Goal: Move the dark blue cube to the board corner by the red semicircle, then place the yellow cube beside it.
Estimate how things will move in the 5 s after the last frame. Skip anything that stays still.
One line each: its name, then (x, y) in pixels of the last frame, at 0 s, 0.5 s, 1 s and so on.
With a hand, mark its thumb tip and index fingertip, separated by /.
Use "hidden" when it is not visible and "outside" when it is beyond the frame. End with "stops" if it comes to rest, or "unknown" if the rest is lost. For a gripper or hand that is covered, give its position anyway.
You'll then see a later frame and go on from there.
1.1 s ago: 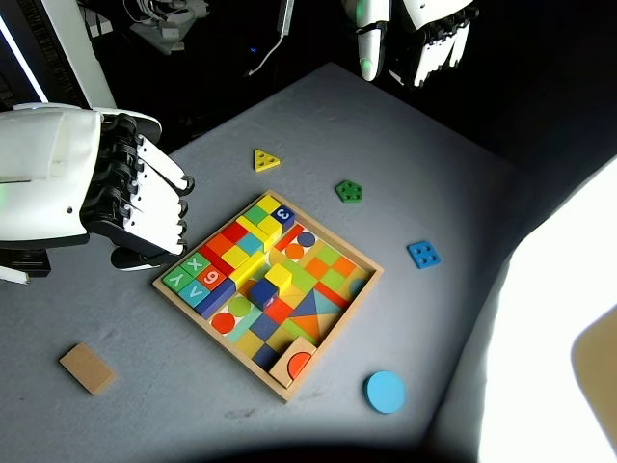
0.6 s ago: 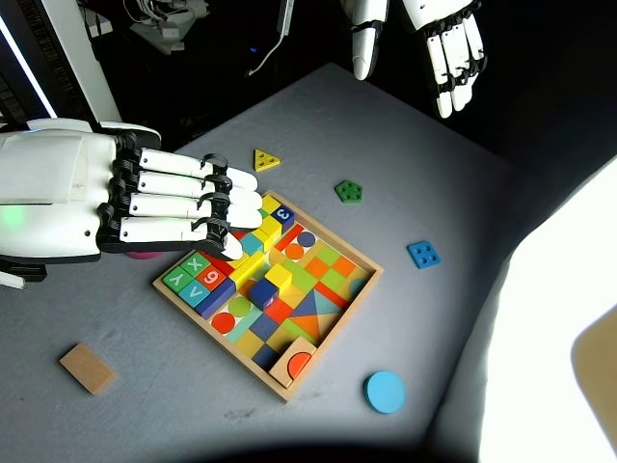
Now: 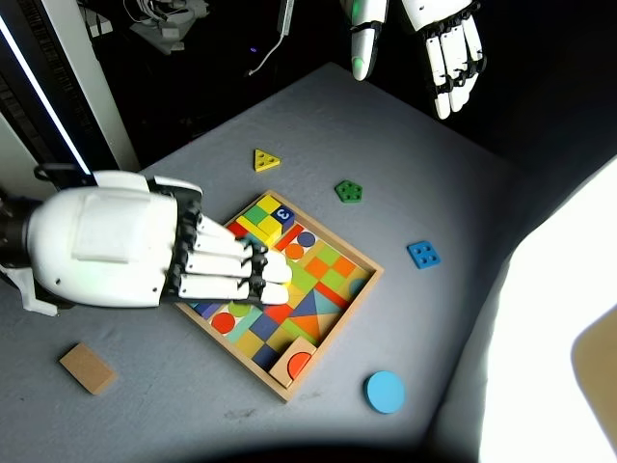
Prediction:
left white robot hand: (199, 197)/(278, 259) (225, 218)/(297, 286) (238, 226)/(303, 283) (235, 235)/(285, 287) (234, 256)/(279, 310) (233, 280)/(276, 336) (237, 288)/(280, 345) (249, 271)/(295, 328) (261, 255)/(310, 311) (262, 240)/(312, 293) (256, 228)/(305, 276)

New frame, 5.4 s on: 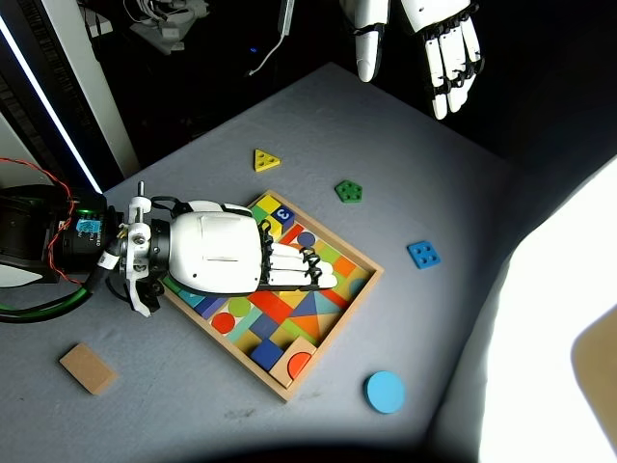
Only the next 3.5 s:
left white robot hand: (251, 218)/(299, 261) (251, 228)/(298, 269) (254, 259)/(298, 307) (255, 273)/(296, 324) (266, 276)/(309, 334) (280, 277)/(326, 340) (227, 270)/(268, 345) (210, 259)/(243, 332)
right white robot hand: (366, 79)/(440, 116) (366, 78)/(441, 116) (366, 78)/(440, 116) (366, 78)/(440, 116) (366, 78)/(441, 115) (367, 78)/(443, 115) (367, 78)/(432, 115) (369, 78)/(410, 103)

